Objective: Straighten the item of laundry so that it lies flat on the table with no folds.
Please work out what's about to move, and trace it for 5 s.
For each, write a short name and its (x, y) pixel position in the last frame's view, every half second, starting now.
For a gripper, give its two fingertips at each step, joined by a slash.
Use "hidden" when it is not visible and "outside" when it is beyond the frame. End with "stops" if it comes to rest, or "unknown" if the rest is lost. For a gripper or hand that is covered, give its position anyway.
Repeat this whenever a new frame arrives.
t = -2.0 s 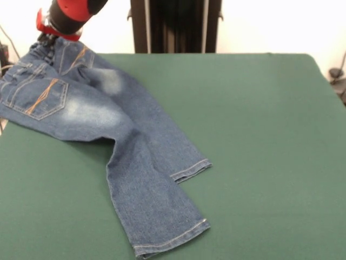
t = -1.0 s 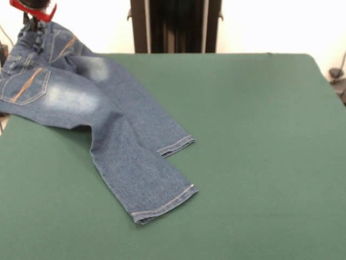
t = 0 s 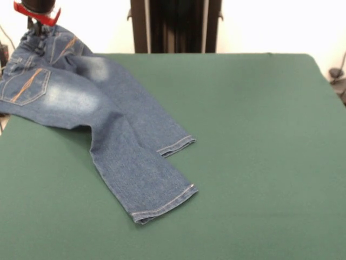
red robot gripper: (30, 32)/(38, 35) (24, 28)/(45, 37) (24, 27)/(45, 36) (23, 19)/(45, 29) (26, 12)/(48, 22) (40, 31)/(61, 39) (62, 46)/(82, 51) (72, 47)/(93, 53) (77, 43)/(99, 48) (78, 32)/(102, 38) (75, 27)/(99, 31)

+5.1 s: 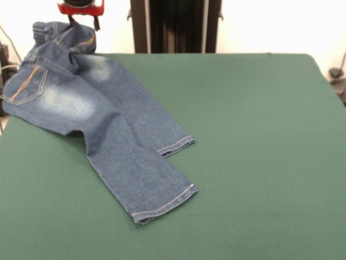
red robot gripper: (74, 27)/(97, 30) (60, 15)/(82, 18) (52, 5)/(74, 8) (53, 7)/(75, 12) (49, 20)/(70, 23) (46, 36)/(68, 37) (67, 51)/(93, 52) (107, 64)/(133, 63) (124, 76)/(149, 75) (129, 97)/(152, 96) (137, 103)/(147, 103)

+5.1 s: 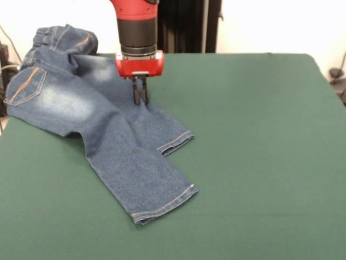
blue jeans: (99, 116) (99, 116) (99, 117) (99, 117) (99, 118) (100, 120) (101, 124) (101, 126) (103, 127) (104, 126) (106, 126)
red robot gripper: (137, 104)/(146, 103) (137, 104)/(146, 103) (137, 105)/(146, 104) (137, 106)/(146, 105) (138, 107)/(146, 106) (140, 111)/(149, 111) (146, 118)/(155, 119) (151, 122)/(159, 123) (162, 119)/(171, 119) (168, 110)/(177, 110) (175, 108)/(184, 107)

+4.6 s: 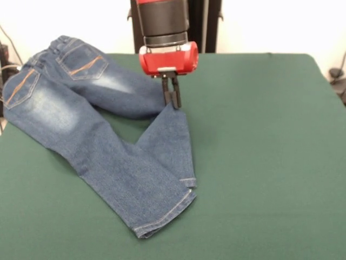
blue jeans: (104, 126) (106, 126) (107, 125) (109, 123) (111, 121) stops
red robot gripper: (169, 108)/(178, 108) (177, 108)/(185, 107) (184, 107)/(192, 106) (189, 101)/(198, 101) (198, 100)/(205, 99) (197, 98)/(220, 97) (197, 98)/(219, 96) (179, 83)/(203, 83) (161, 73)/(186, 74) (149, 100)/(175, 102) (142, 116)/(170, 118)

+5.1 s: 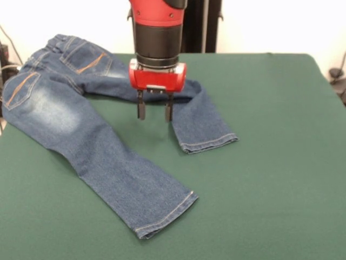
red robot gripper: (141, 119)/(169, 121) (154, 128)/(180, 129) (161, 134)/(186, 134) (164, 135)/(189, 134) (166, 136)/(191, 135) (166, 136)/(191, 136) (167, 135)/(186, 136) (168, 134)/(177, 135) stops

